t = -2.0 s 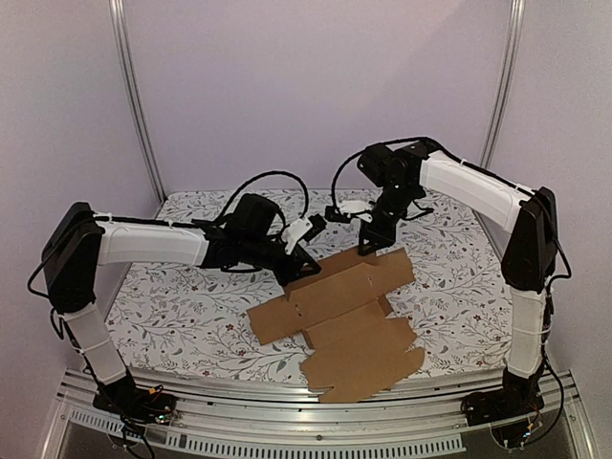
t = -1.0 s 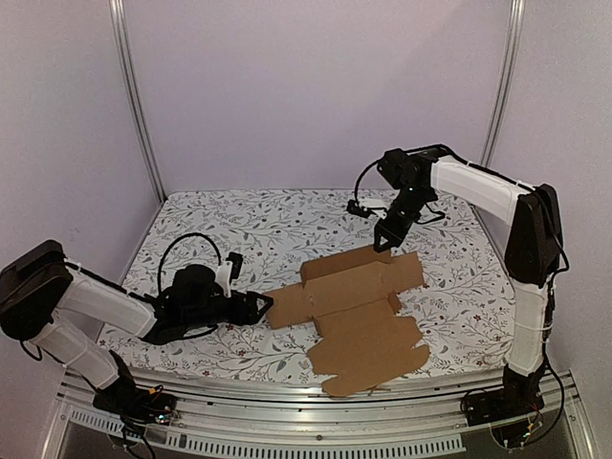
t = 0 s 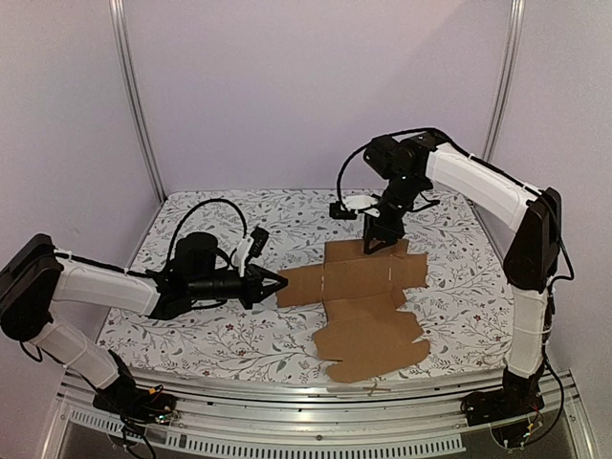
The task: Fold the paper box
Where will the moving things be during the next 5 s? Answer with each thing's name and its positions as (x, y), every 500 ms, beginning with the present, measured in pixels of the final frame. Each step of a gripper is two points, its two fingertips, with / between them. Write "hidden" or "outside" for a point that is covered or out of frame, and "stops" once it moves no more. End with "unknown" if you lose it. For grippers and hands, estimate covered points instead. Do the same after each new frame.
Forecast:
brown cardboard box: (363, 309) (352, 332) (344, 329) (340, 326) (340, 324) (340, 323) (347, 313) (348, 302) (348, 293) (348, 295) (352, 300)
robot's left gripper: (286, 282)/(286, 282) (279, 289)/(279, 289) (275, 286)/(275, 287) (272, 284)/(272, 284) (270, 282)/(270, 283) (270, 282)/(270, 282) (245, 277)/(259, 286) (238, 271)/(252, 271) (263, 261)/(273, 262) (280, 260)/(288, 263) (289, 272)/(296, 278)
robot's right gripper: (367, 252)/(366, 240) (371, 251)/(367, 234) (366, 258)/(363, 241) (374, 275)/(373, 263) (374, 275)/(374, 269) (372, 275)/(372, 273) (379, 254)/(379, 253) (376, 252)/(376, 252) (371, 245)/(371, 244) (368, 247)/(368, 246) (369, 252)/(369, 251)

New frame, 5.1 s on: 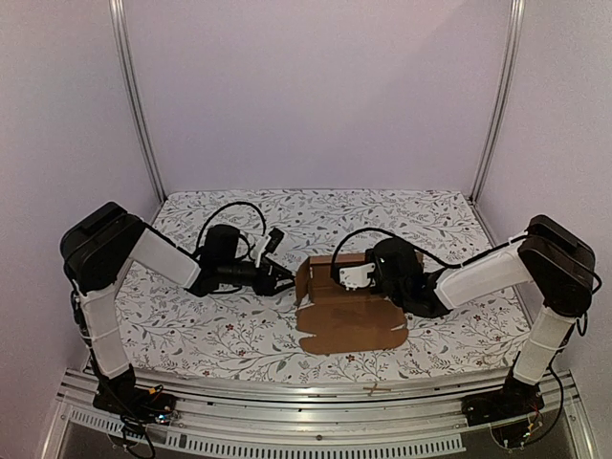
brown cardboard box: (354, 302) (358, 302) (358, 303) (358, 301) (357, 299) (356, 296) (354, 293) (354, 293) (342, 302) (341, 308) (340, 312)
robot's left gripper: (291, 276)/(298, 283) (302, 279)/(308, 288) (309, 278)/(317, 290) (311, 270)/(321, 284) (311, 271)/(323, 282) (312, 269)/(326, 279) (313, 264)/(325, 271) (316, 259)/(323, 263) (313, 263)/(318, 265) (311, 268)/(315, 270) (313, 269)/(317, 272)
robot's right gripper: (369, 254)/(369, 253) (369, 255)/(369, 255) (369, 260)/(369, 259) (370, 259)/(370, 259) (371, 259)/(372, 258) (373, 257)/(373, 257) (372, 257)/(372, 256) (373, 257)/(373, 256) (358, 269)/(361, 249) (353, 265)/(360, 241) (338, 270)/(347, 262)

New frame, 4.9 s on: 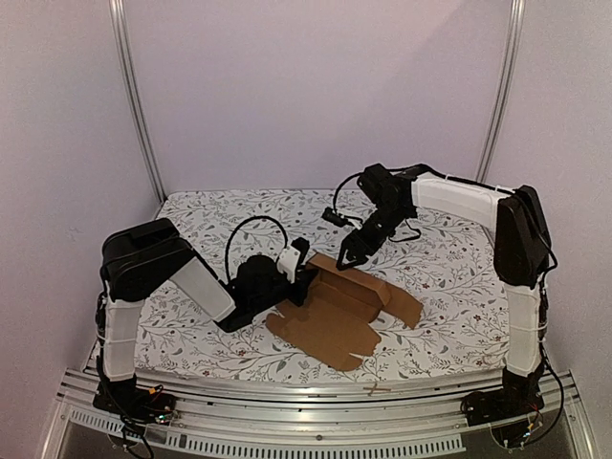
brown cardboard box: (341, 312) (334, 313) (335, 313) (343, 315) (351, 319) (350, 320) (350, 320) (349, 321) (348, 323) (346, 323) (326, 318)
robot's left gripper: (313, 269)/(317, 272) (318, 267)/(323, 270) (322, 267)/(326, 270) (328, 272)/(331, 274) (323, 281)/(330, 285) (313, 268)/(329, 280) (317, 248)/(333, 260) (323, 257)/(336, 265) (321, 262)/(332, 268) (317, 264)/(329, 269) (289, 262)/(303, 267)
robot's right gripper: (338, 268)/(348, 259) (334, 273)/(341, 270) (335, 274)/(343, 273) (337, 272)/(346, 272) (337, 273)/(345, 273) (353, 247)/(362, 248) (406, 289)/(416, 279) (413, 304)/(420, 290) (410, 313)/(417, 298) (411, 314)/(416, 303) (386, 269)/(386, 268)

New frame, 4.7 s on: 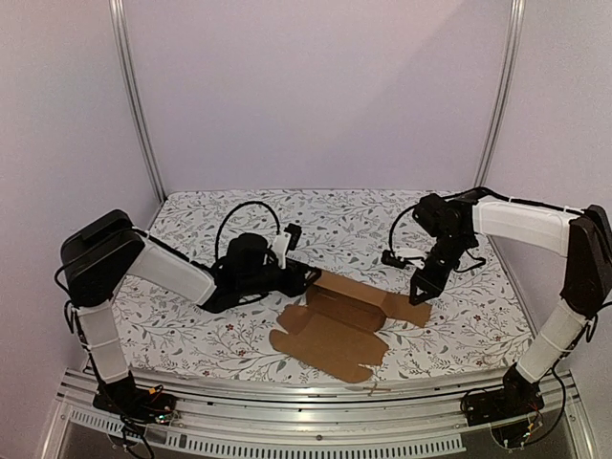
brown cardboard box: (341, 324) (318, 315) (314, 313) (314, 313) (308, 318) (303, 326) (303, 327) (298, 325) (294, 324) stops
robot's left gripper: (308, 268)/(319, 272) (282, 250)/(298, 257) (286, 247)/(299, 249) (312, 255)/(321, 259) (304, 271)/(313, 276) (297, 273)/(307, 279) (299, 284)/(308, 291) (299, 279)/(307, 284) (300, 275)/(307, 277) (290, 267)/(300, 271) (270, 284)/(283, 288)
robot's right gripper: (411, 303)/(413, 299) (369, 266)/(369, 265) (370, 270)/(372, 259) (391, 258)/(395, 251) (379, 277)/(382, 269) (376, 281)/(379, 273) (373, 290)/(375, 281) (353, 307)/(353, 297) (345, 305)/(346, 295) (344, 296)/(346, 286) (358, 286)/(358, 273)

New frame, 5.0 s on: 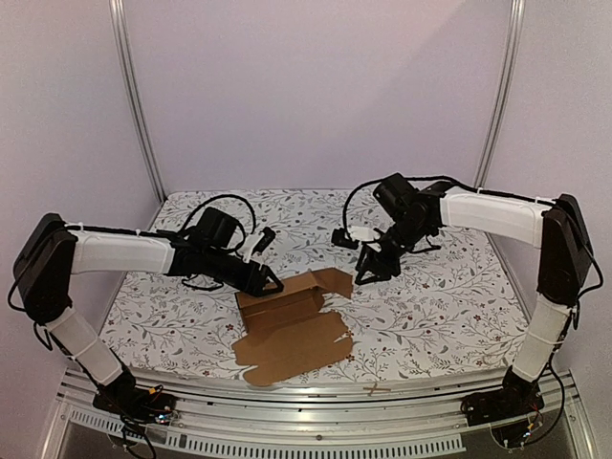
brown cardboard box: (292, 326) (293, 327) (294, 329) (294, 330) (296, 328) (307, 324) (323, 322) (372, 331) (388, 340) (383, 338) (380, 335)
robot's left gripper: (269, 285)/(283, 289) (271, 286)/(283, 290) (273, 286)/(284, 290) (275, 288)/(285, 290) (277, 286)/(286, 286) (280, 285)/(286, 283) (275, 276)/(281, 270) (262, 277)/(268, 270) stops
robot's right gripper: (358, 282)/(358, 270) (346, 253)/(350, 244) (333, 289)/(334, 278) (330, 299)/(329, 288) (320, 303)/(320, 291) (309, 283)/(311, 280) (315, 281)/(315, 280) (367, 289)/(367, 288) (380, 309)/(381, 307) (375, 317)/(376, 311) (381, 315)/(382, 311)

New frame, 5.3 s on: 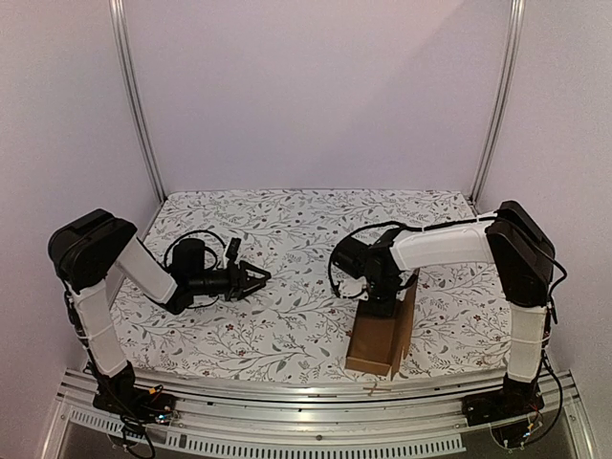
brown cardboard box: (382, 332) (397, 327) (399, 328) (388, 333) (389, 333) (390, 333) (388, 329) (381, 320) (367, 307) stops
robot's left gripper: (265, 283)/(270, 276) (265, 283)/(270, 276) (266, 283)/(270, 276) (267, 286)/(271, 279) (269, 285)/(273, 278) (299, 263)/(311, 262) (300, 269)/(314, 270) (270, 268)/(287, 272) (278, 266)/(294, 276) (310, 261)/(323, 273) (314, 264)/(325, 276)
robot's right gripper: (381, 307)/(382, 301) (373, 306)/(376, 293) (370, 309)/(373, 299) (372, 310)/(373, 305) (370, 292)/(371, 276) (415, 252)/(432, 221) (417, 287)/(430, 272) (338, 259)/(349, 246) (361, 253)/(369, 233) (386, 270)/(389, 262) (386, 268)/(387, 267)

